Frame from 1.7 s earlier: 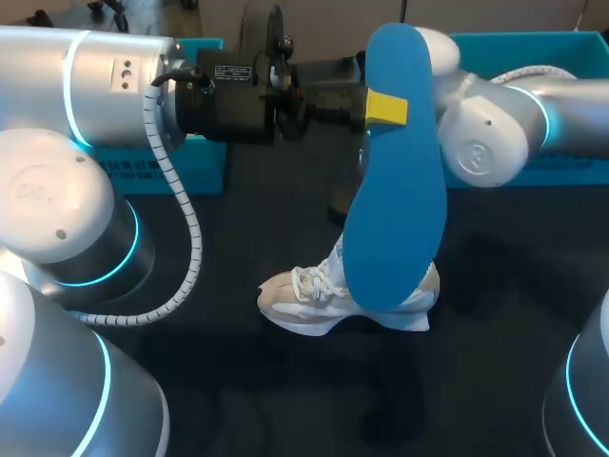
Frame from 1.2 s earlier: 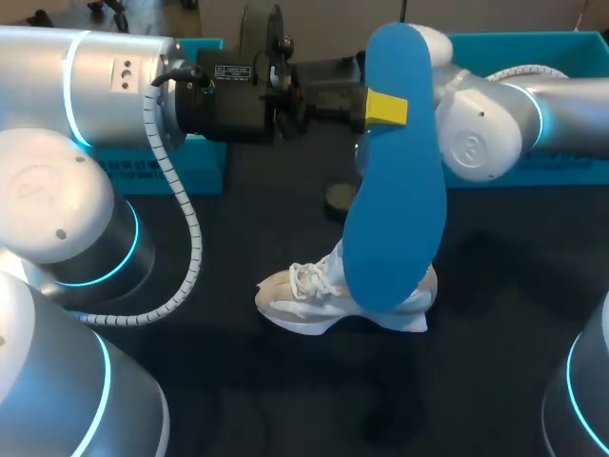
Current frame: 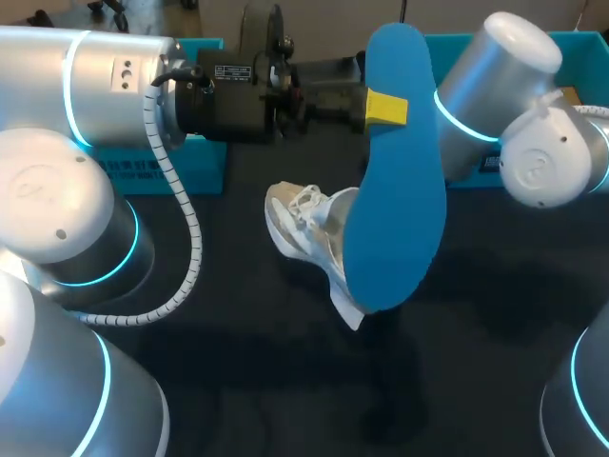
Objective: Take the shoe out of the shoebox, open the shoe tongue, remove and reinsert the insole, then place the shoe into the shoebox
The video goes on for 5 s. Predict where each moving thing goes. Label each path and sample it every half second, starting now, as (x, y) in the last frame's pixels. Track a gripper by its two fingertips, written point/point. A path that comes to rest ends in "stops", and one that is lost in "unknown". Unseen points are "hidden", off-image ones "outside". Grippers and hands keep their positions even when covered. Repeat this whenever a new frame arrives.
white and beige sneaker: (334, 248) (333, 258) (333, 268) (332, 278) stops
robot's right gripper: (362, 251)/(363, 250) (359, 254)/(361, 254) (351, 277)/(353, 277) (352, 292)/(353, 292) (328, 276)/(356, 286) (341, 266)/(380, 287) (344, 266)/(382, 288) (333, 250)/(369, 274) (350, 199)/(374, 232) (393, 149)/(397, 190) (436, 150)/(429, 192)

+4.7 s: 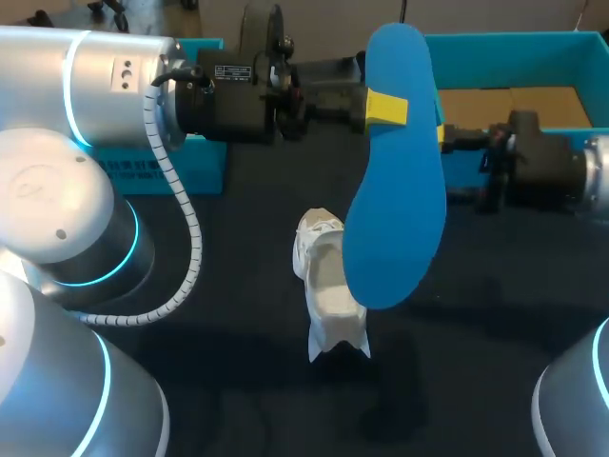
blue and black insole: (398, 173) (398, 173) (387, 165) (376, 156) (370, 150) (364, 143) (358, 155) (328, 177) (316, 187) (327, 196) (347, 201)
robot's left gripper: (406, 114)/(407, 112) (406, 114)/(407, 112) (407, 122)/(407, 122) (384, 137)/(384, 139) (355, 125)/(355, 129) (362, 140)/(362, 144) (359, 151)/(359, 155) (325, 177)/(325, 180) (315, 197)/(315, 199) (326, 214)/(326, 215) (352, 219)/(351, 220)
robot's right gripper: (414, 147)/(410, 187) (437, 146)/(431, 189) (435, 144)/(429, 187) (435, 145)/(429, 188) (435, 144)/(429, 187) (435, 145)/(429, 188) (435, 144)/(429, 187) (435, 144)/(429, 187) (435, 144)/(429, 187) (409, 149)/(406, 193) (381, 156)/(381, 190)

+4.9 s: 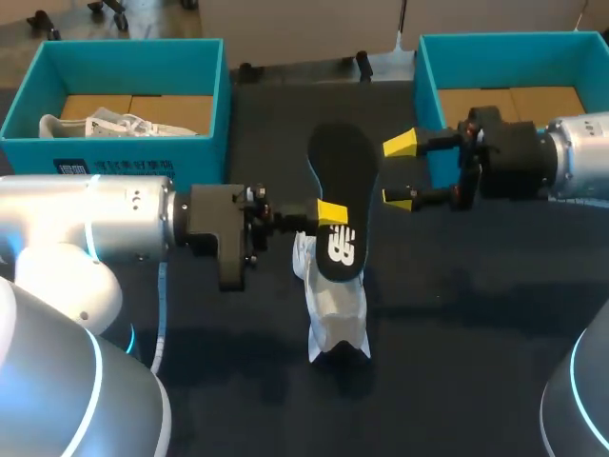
blue and black insole: (343, 201) (361, 199) (371, 196) (373, 203) (371, 215) (364, 216) (364, 217) (364, 221) (363, 226) stops
robot's left gripper: (347, 218)/(346, 219) (368, 217)/(368, 218) (377, 219)/(377, 221) (361, 202)/(352, 226) (346, 179)/(329, 219) (352, 158)/(330, 206) (368, 127)/(338, 185) (371, 154)/(319, 195) (377, 139)/(316, 171) (368, 153)/(302, 178) (369, 152)/(300, 168)
robot's right gripper: (384, 154)/(383, 195) (375, 168)/(374, 183) (375, 175)/(375, 178) (377, 184)/(377, 186) (374, 195)/(374, 197) (367, 197)/(367, 198) (365, 198)/(366, 199) (367, 201)/(367, 203) (365, 208)/(365, 210) (363, 206)/(363, 208) (360, 207)/(361, 209)

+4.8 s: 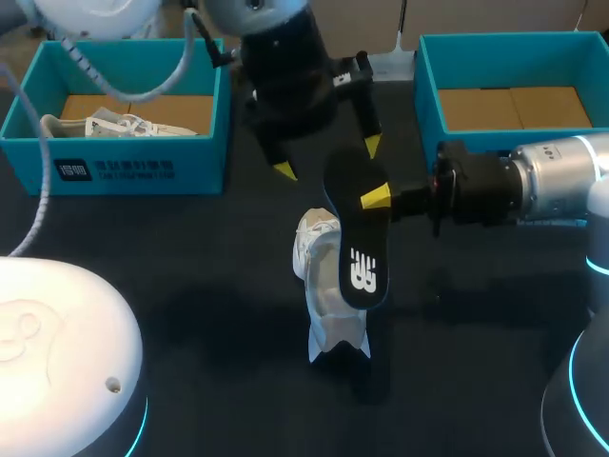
blue and black insole: (360, 227) (358, 226) (359, 224) (360, 226) (364, 220) (368, 215) (374, 220) (381, 226) (371, 221) (360, 215) (345, 220)
robot's left gripper: (367, 153)/(299, 173) (374, 151)/(304, 162) (381, 154)/(312, 162) (392, 140)/(323, 155) (381, 129)/(315, 156) (349, 128)/(290, 162) (312, 117)/(270, 163) (301, 130)/(275, 183) (299, 138)/(276, 190) (292, 148)/(279, 197) (311, 161)/(307, 203)
robot's right gripper: (362, 207)/(362, 209) (360, 206)/(360, 208) (360, 204)/(360, 206) (361, 205)/(361, 207) (363, 203)/(363, 205) (372, 195)/(372, 197) (381, 199)/(381, 201) (384, 205)/(384, 207) (373, 200)/(373, 202) (364, 193)/(364, 195) (349, 198)/(349, 200)

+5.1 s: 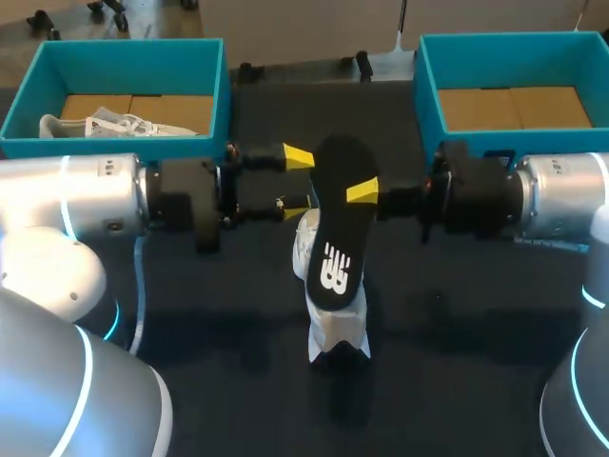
blue and black insole: (342, 222) (334, 225) (329, 226) (326, 232) (320, 244) (310, 250) (306, 249) (305, 248) (305, 249) (296, 246) (284, 240)
robot's left gripper: (314, 164)/(311, 201) (331, 169)/(329, 194) (345, 176)/(344, 195) (346, 188)/(345, 191) (340, 204)/(339, 208) (334, 222)/(334, 226) (332, 219)/(332, 223) (332, 219)/(332, 223) (332, 220)/(332, 224) (329, 226)/(329, 230) (310, 238)/(310, 242)
robot's right gripper: (346, 200)/(346, 202) (334, 202)/(334, 204) (331, 203)/(331, 205) (332, 205)/(332, 207) (365, 199)/(369, 227) (397, 204)/(403, 213) (415, 201)/(416, 206) (423, 222)/(421, 203) (417, 208)/(416, 192) (420, 217)/(421, 184) (423, 227)/(425, 184)

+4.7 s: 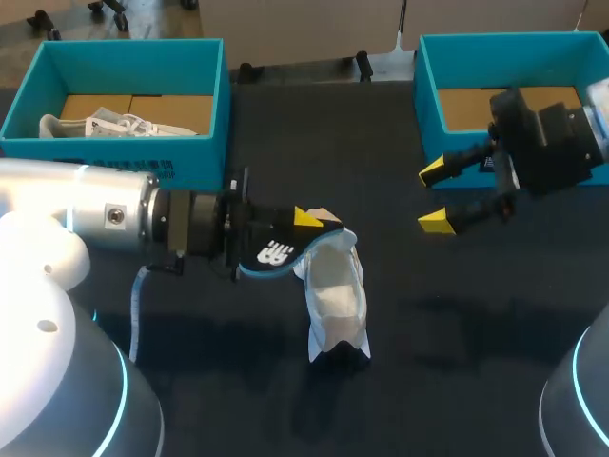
blue and black insole: (290, 244) (280, 237) (269, 236) (268, 250) (270, 251) (272, 251) (280, 255) (293, 261) (306, 266) (318, 271) (330, 275)
robot's left gripper: (320, 228)/(320, 232) (308, 241)/(307, 245) (303, 253)/(303, 257) (302, 267)/(302, 270) (305, 268)/(304, 271) (305, 268)/(304, 271) (313, 267)/(313, 270) (326, 267)/(326, 271) (331, 272)/(331, 276) (335, 279)/(335, 283) (349, 283)/(348, 287)
robot's right gripper: (422, 226)/(423, 184) (426, 234)/(428, 190) (422, 273)/(424, 225) (400, 302)/(405, 258) (389, 303)/(394, 260) (389, 303)/(394, 259) (389, 298)/(386, 247) (375, 298)/(372, 248) (375, 306)/(370, 256) (381, 301)/(377, 252) (382, 301)/(378, 252)

